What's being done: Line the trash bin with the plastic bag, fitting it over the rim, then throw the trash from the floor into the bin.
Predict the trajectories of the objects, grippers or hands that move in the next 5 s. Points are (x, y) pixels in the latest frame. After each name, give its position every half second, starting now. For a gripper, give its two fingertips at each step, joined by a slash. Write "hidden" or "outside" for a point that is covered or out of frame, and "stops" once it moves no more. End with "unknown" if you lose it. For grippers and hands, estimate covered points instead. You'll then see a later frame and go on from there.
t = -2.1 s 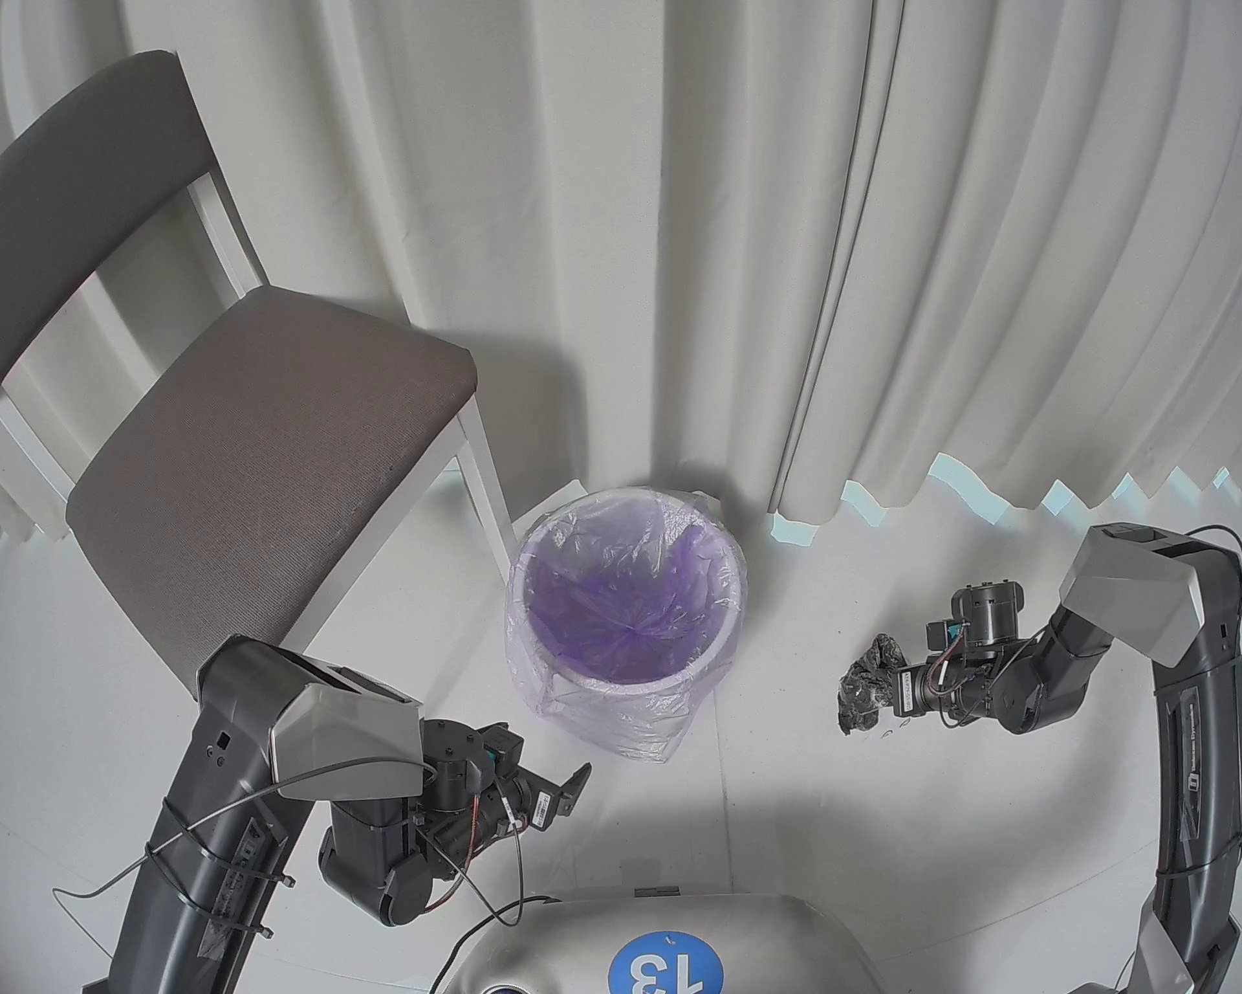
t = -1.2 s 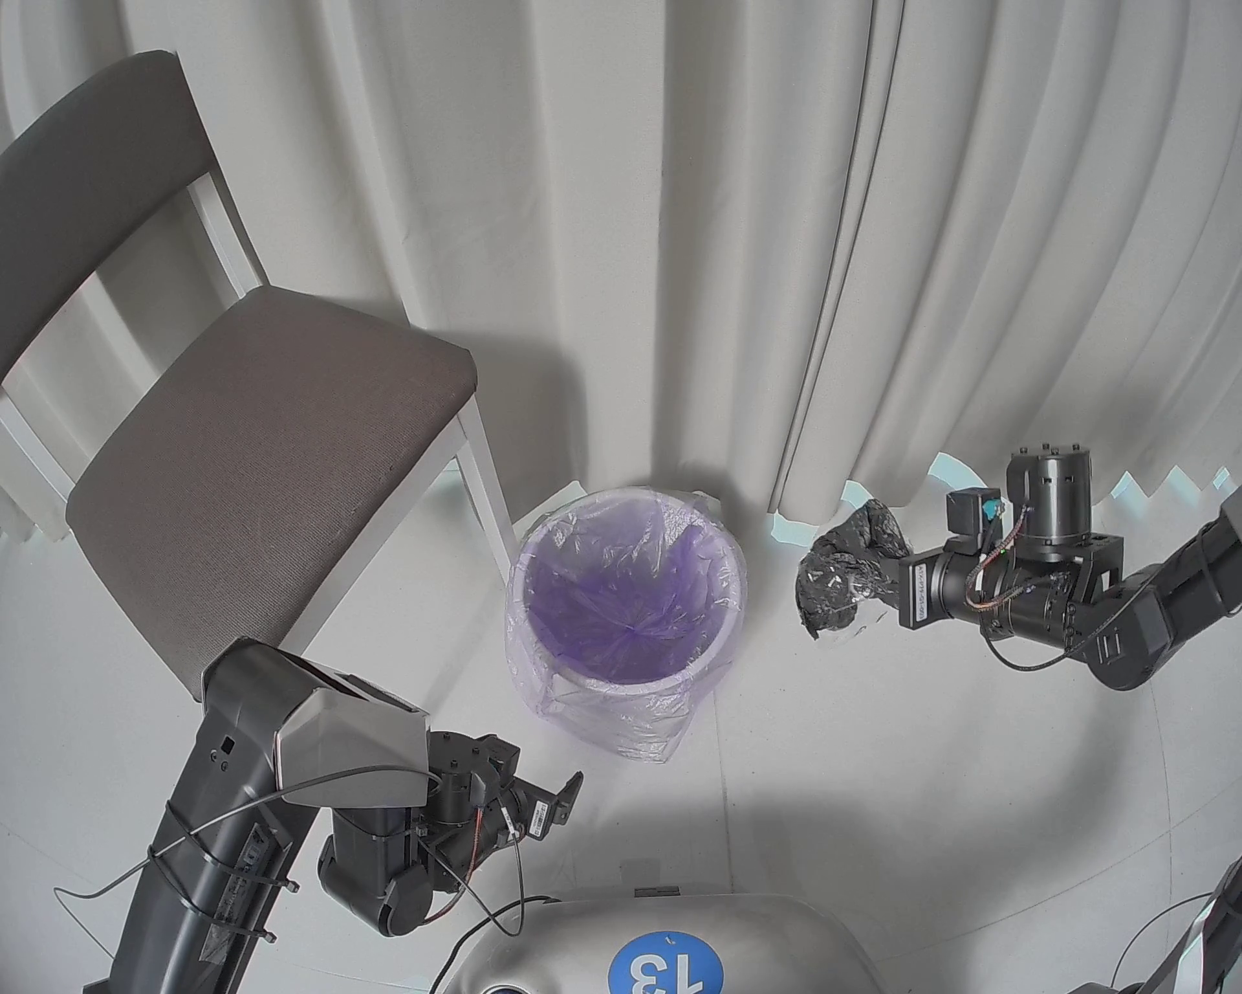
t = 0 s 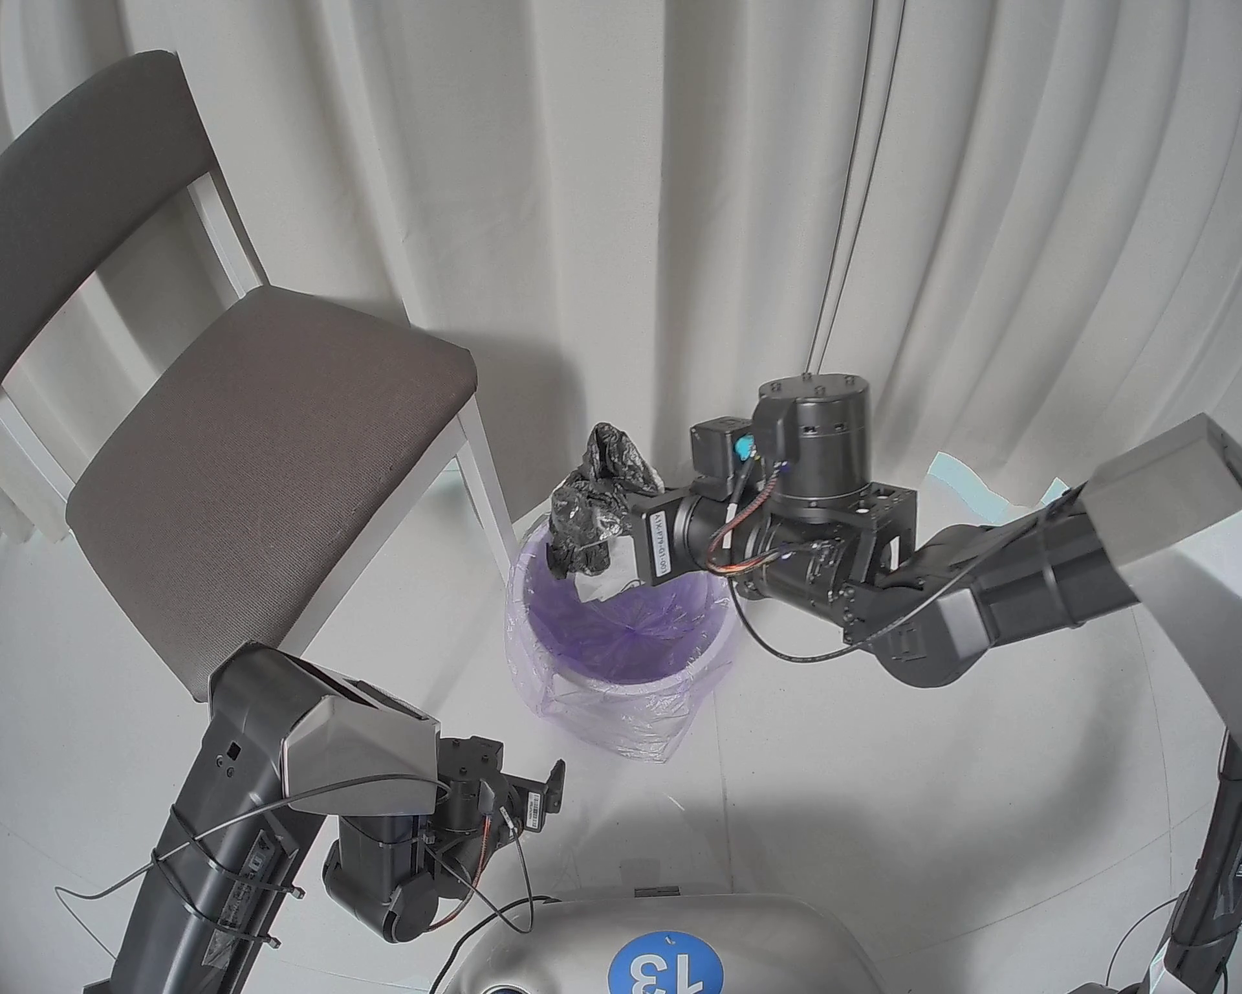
crumpled black plastic bag: (602, 505) (606, 514) (609, 523) (613, 532) (611, 547) (608, 562) (608, 578) (618, 594) (627, 599) (626, 585) (617, 582)
white printed paper: (615, 563) (621, 569) (627, 575) (633, 580) (630, 592) (627, 604) (628, 617) (642, 632) (652, 638) stops
robot's right gripper: (624, 500)/(629, 499) (604, 552)/(609, 551) (623, 560)/(628, 559) (639, 517)/(643, 516) (644, 564)/(649, 563) (645, 626)/(650, 625) (625, 555)/(629, 554) (638, 548)/(642, 548) (653, 605)/(657, 604) (657, 571)/(661, 569) (635, 565)/(639, 563)

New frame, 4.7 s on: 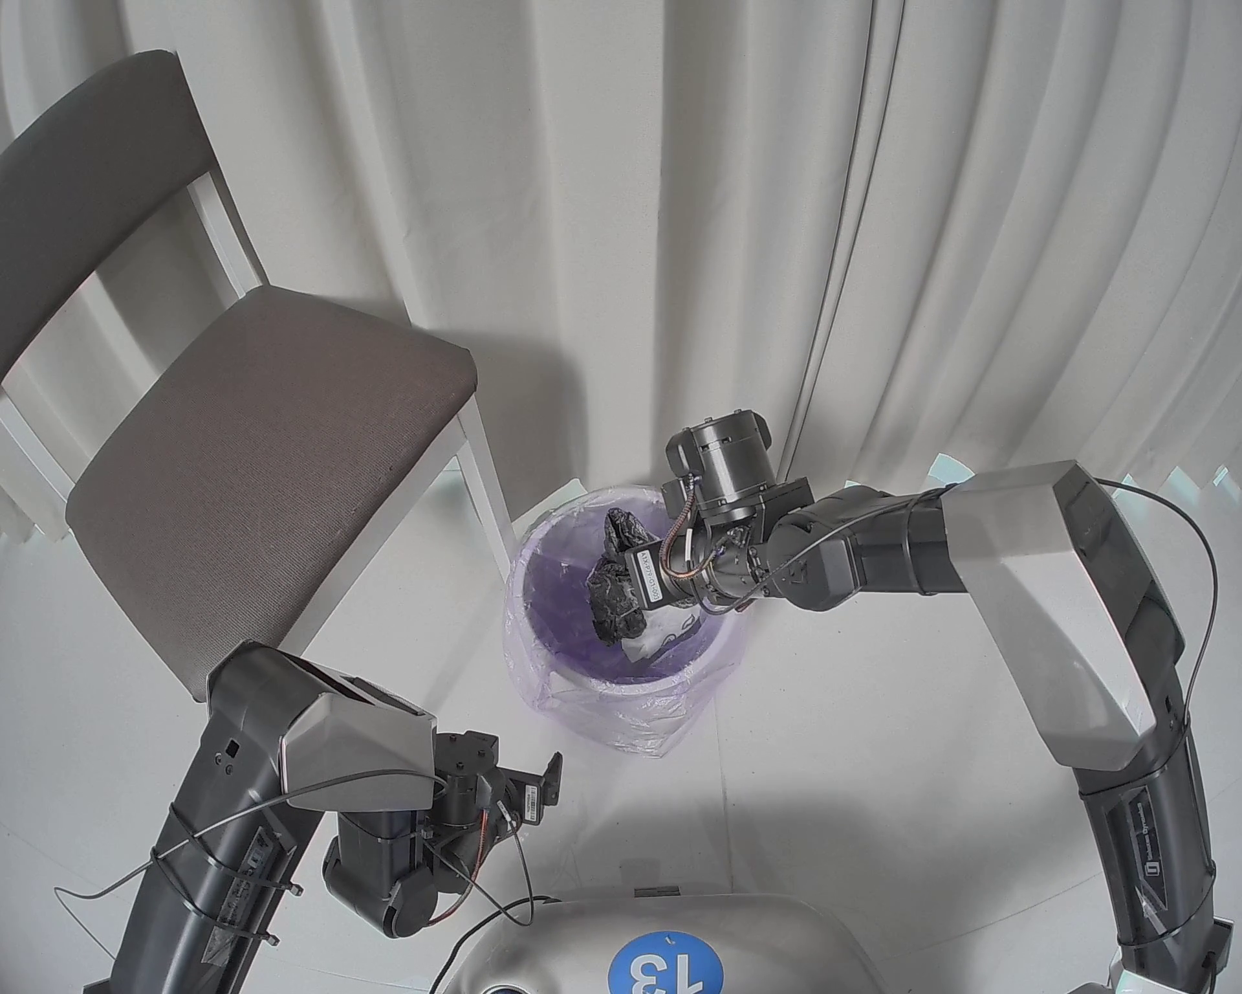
crumpled black plastic bag: (625, 579) (611, 584) (610, 568) (604, 579) (597, 596) (590, 613) stops
robot's right gripper: (647, 563)/(651, 562) (633, 567)/(638, 565) (630, 548)/(634, 547) (628, 553)/(640, 549) (602, 563)/(688, 537) (689, 549)/(771, 520) (739, 622)/(789, 554) (719, 691)/(761, 620) (686, 699)/(726, 638) (709, 660)/(711, 657) (710, 659)/(713, 656)

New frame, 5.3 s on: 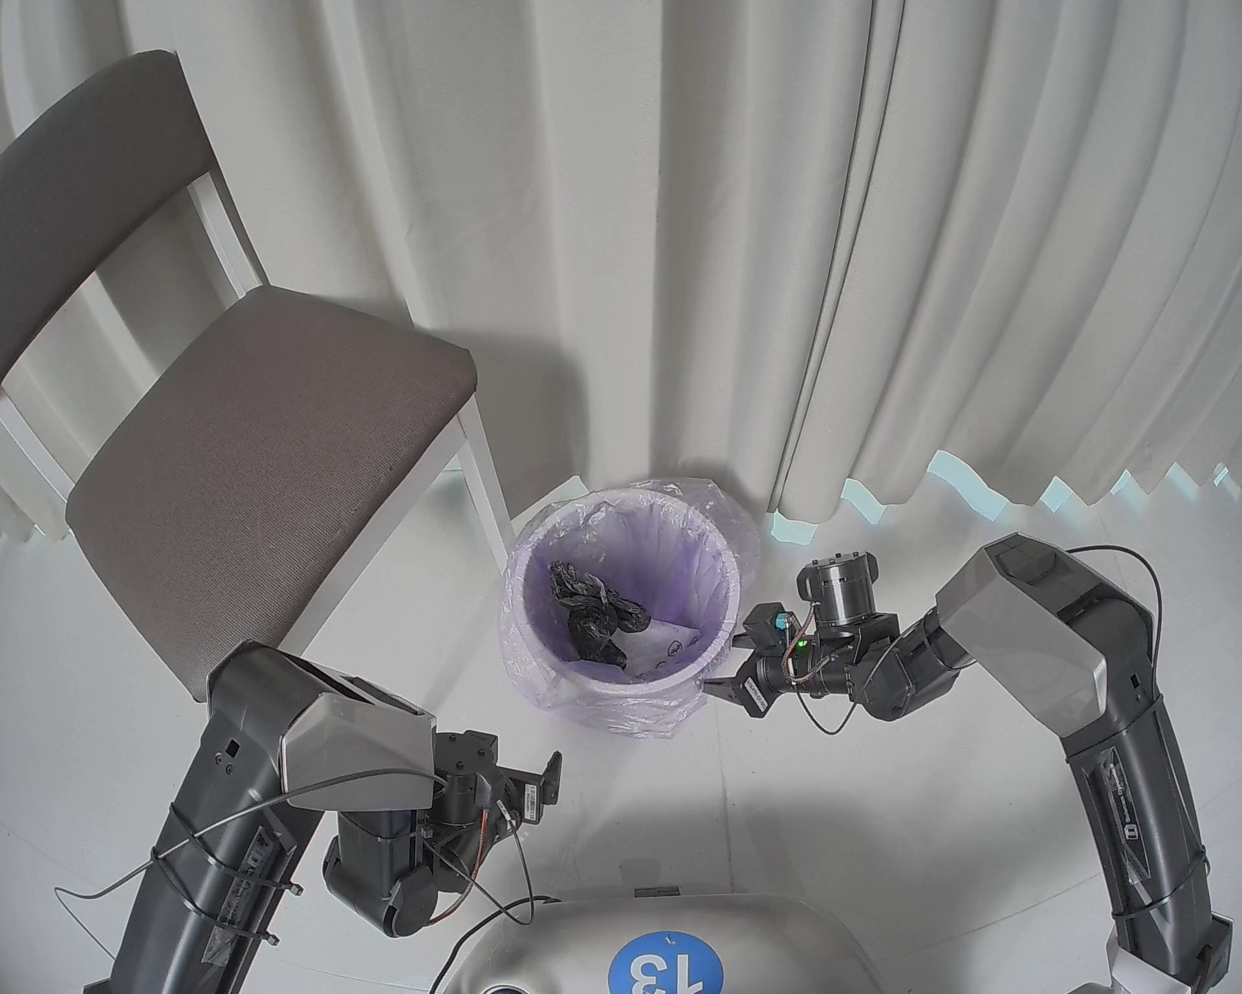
robot's left gripper: (472, 742)/(557, 761) (472, 741)/(557, 761) (468, 733)/(553, 753) (451, 663)/(534, 689) (465, 646)/(544, 672) (440, 660)/(522, 688) (411, 624)/(505, 653) (420, 567)/(528, 601) (395, 426)/(513, 447) (336, 322)/(449, 324) (244, 297)/(350, 296)
robot's right gripper: (695, 685)/(732, 639) (708, 701)/(756, 640) (758, 675)/(811, 612) (823, 636)/(887, 576) (852, 606)/(919, 548) (862, 603)/(930, 543) (908, 579)/(986, 537) (928, 534)/(1009, 504) (955, 413)/(1038, 398) (952, 338)/(1034, 332) (956, 324)/(1036, 315)

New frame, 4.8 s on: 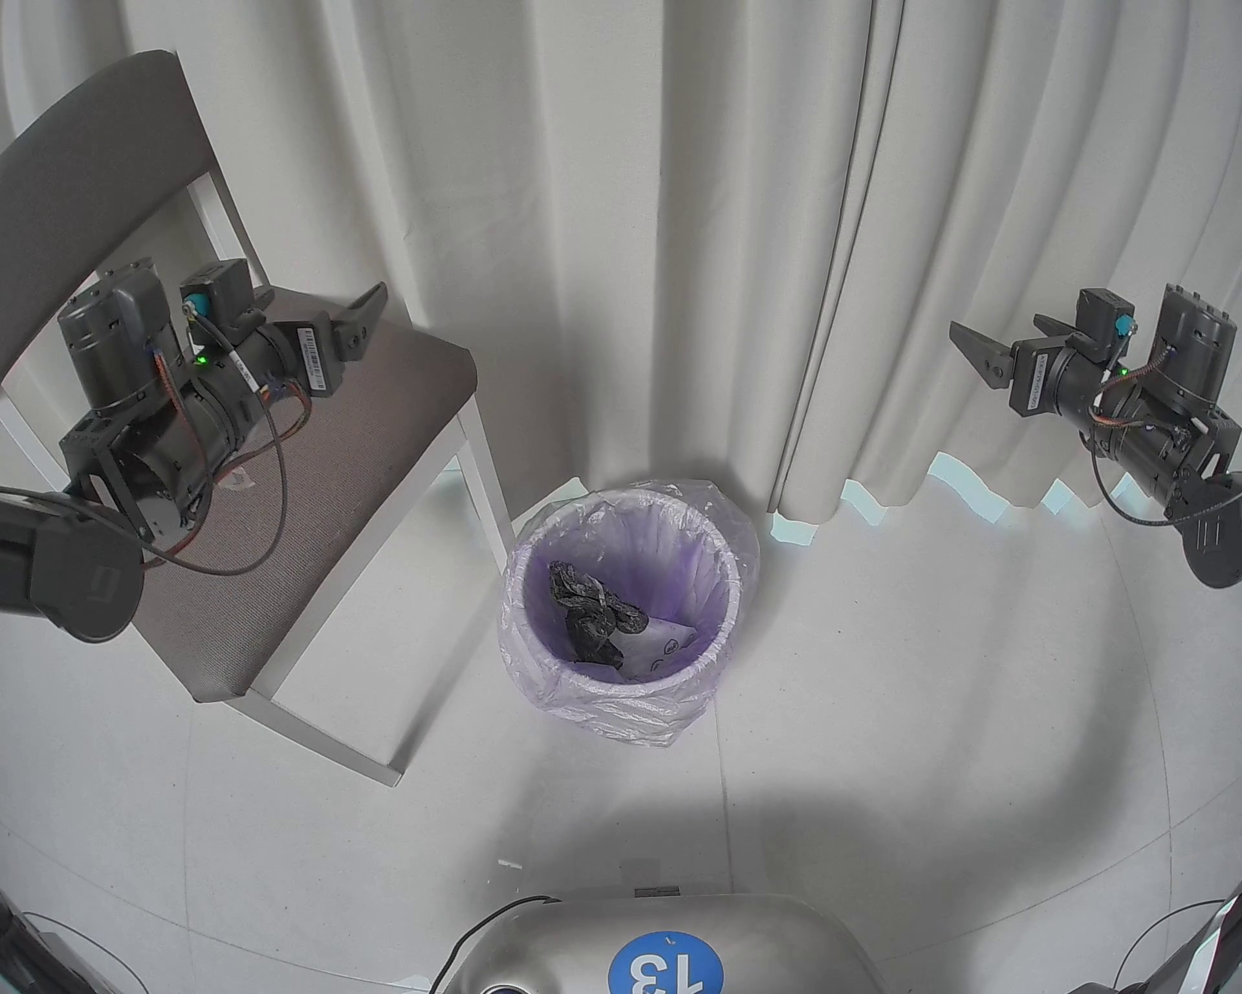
robot's left gripper: (267, 294)/(374, 294) (206, 317)/(310, 318) (149, 300)/(252, 300) (54, 312)/(153, 303) outside outside outside outside outside/(70, 837) (65, 841)/(150, 880) (64, 841)/(146, 876)
robot's right gripper: (955, 324)/(1035, 319) (988, 348)/(1065, 328) (1040, 328)/(1116, 314) (1106, 216)/(1183, 230) (1240, 182)/outside outside outside outside outside outside (1241, 818)/outside

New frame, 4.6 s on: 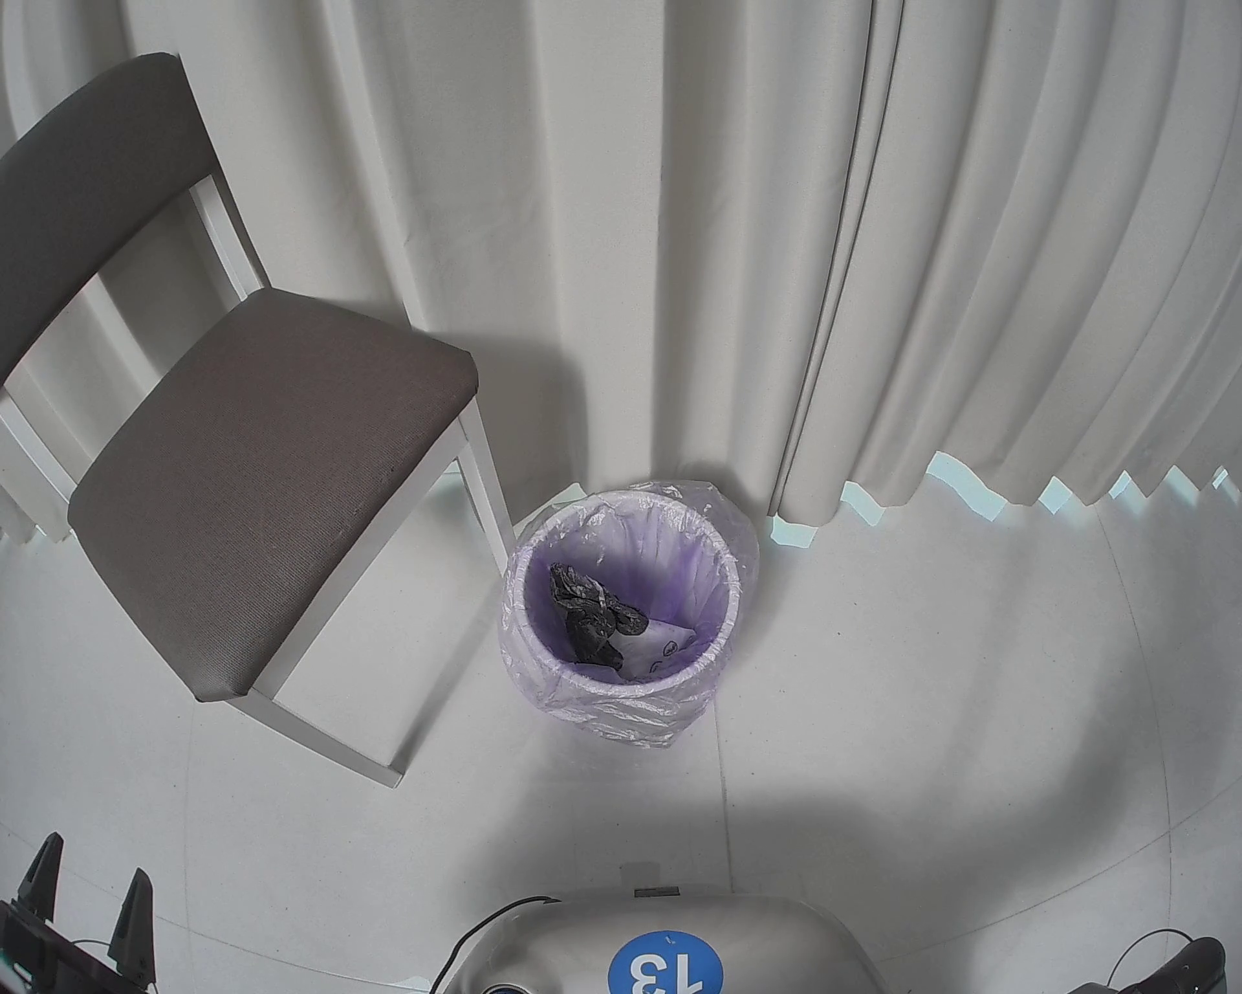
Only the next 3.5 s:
robot's right gripper: outside (1232, 820)/outside (1189, 846)/outside (1145, 873)/(1211, 802) (1129, 894)/(1206, 803) (1161, 851)/(1228, 782) (1177, 830)/outside (1160, 848)/(1229, 784)

